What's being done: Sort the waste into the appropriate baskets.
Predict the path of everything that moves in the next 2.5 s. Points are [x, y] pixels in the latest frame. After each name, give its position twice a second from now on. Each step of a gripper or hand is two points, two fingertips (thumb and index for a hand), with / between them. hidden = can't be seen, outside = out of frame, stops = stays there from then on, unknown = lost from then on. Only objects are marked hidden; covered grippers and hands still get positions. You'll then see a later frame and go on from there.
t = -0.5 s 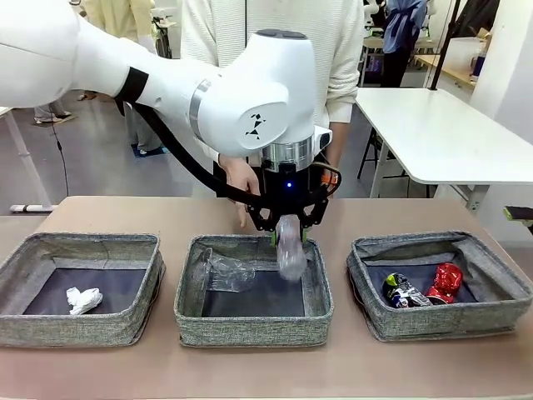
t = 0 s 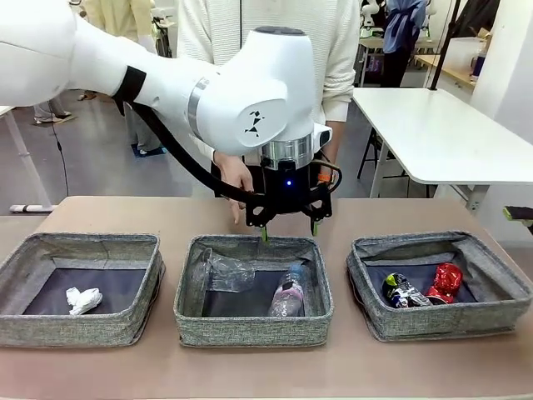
hand on the left: [251, 195]/[236, 223] [242, 188]/[246, 201] [215, 201]/[211, 213] [199, 206]/[193, 221] [199, 208]/[193, 223] [206, 210]/[200, 225]
hand on the right: [311, 208]/[315, 222] [303, 208]/[308, 222] [292, 206]/[297, 220] [287, 206]/[292, 221] [290, 208]/[295, 222] [298, 211]/[303, 225]
robot's left gripper: [313, 234]/[269, 238] [282, 164]/[238, 183] [135, 131]/[115, 175] [29, 149]/[32, 200] [55, 150]/[52, 200] [52, 149]/[50, 199]

